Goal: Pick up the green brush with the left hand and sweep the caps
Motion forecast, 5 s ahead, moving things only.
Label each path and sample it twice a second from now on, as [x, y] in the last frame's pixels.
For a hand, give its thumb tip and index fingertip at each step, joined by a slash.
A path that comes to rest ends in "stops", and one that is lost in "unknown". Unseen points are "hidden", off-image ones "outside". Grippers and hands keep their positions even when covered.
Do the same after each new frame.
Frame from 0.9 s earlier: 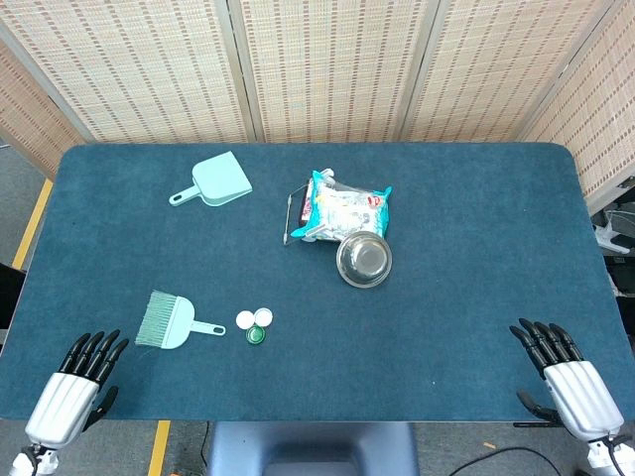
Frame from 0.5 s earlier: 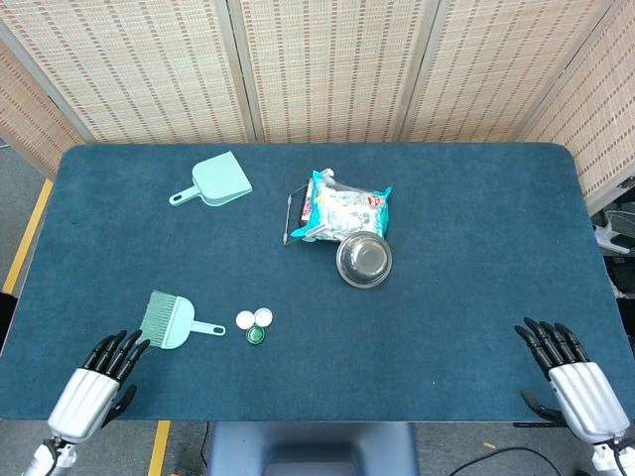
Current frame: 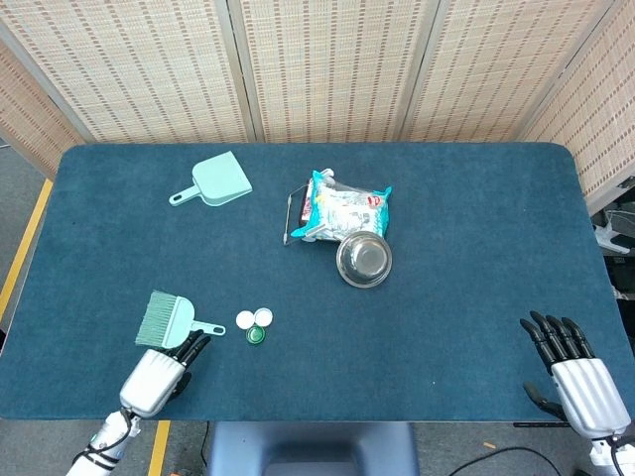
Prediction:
mint green hand brush: [174, 321] [174, 321] [173, 322] [173, 323] [186, 314] [208, 314] [236, 324] [283, 340] [284, 324] [209, 310] [194, 322]
white bottle cap: [245, 319] [245, 319] [245, 319] [245, 319] [245, 319] [245, 319] [245, 319] hidden [312, 344] stops
white bottle cap: [263, 317] [263, 317] [263, 317] [263, 317] [263, 317] [263, 317] [268, 317] [292, 317] [309, 317] stops
green bottle cap: [255, 335] [255, 335] [255, 335] [255, 335] [255, 335] [255, 335] [255, 335] hidden [304, 362] stops
left robot hand: [189, 374]/[209, 338] [206, 350]/[221, 323] [209, 342]/[222, 319] [208, 339]/[218, 318] [214, 332]/[221, 310] [217, 321]/[220, 300] [245, 328]/[249, 308] [295, 348]/[302, 328] [296, 341]/[302, 322] [231, 331]/[238, 312] [221, 346]/[236, 305]

